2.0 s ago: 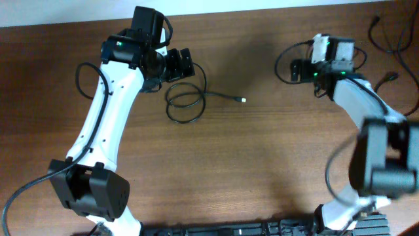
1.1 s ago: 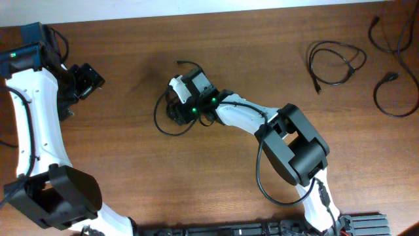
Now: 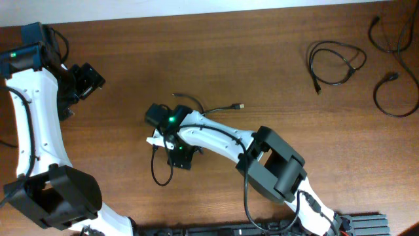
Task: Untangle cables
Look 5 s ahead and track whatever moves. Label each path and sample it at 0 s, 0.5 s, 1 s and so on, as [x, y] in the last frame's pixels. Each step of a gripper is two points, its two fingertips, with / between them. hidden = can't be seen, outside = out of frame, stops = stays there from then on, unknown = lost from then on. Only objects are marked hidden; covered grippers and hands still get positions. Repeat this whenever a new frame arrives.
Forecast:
black cable with silver plug: [195, 121] [270, 113] [388, 108] [415, 138] [375, 138] [373, 132] [368, 133] stops
robot's right gripper: [182, 166]/[188, 142] [263, 104]/[263, 103] [407, 108]/[407, 108] outside [377, 130]/[383, 134] [373, 156]/[384, 180] [374, 155]/[374, 155] [337, 111]/[360, 130] [306, 123]/[334, 123] [308, 122]/[338, 123] [304, 124]/[333, 128]

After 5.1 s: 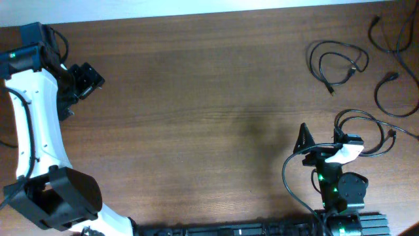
robot's left gripper: [74, 113]/[100, 88] [74, 113]/[100, 88] [85, 89]/[112, 66] [102, 152]/[130, 136] [107, 140]/[140, 136] [112, 140]/[147, 139] stops

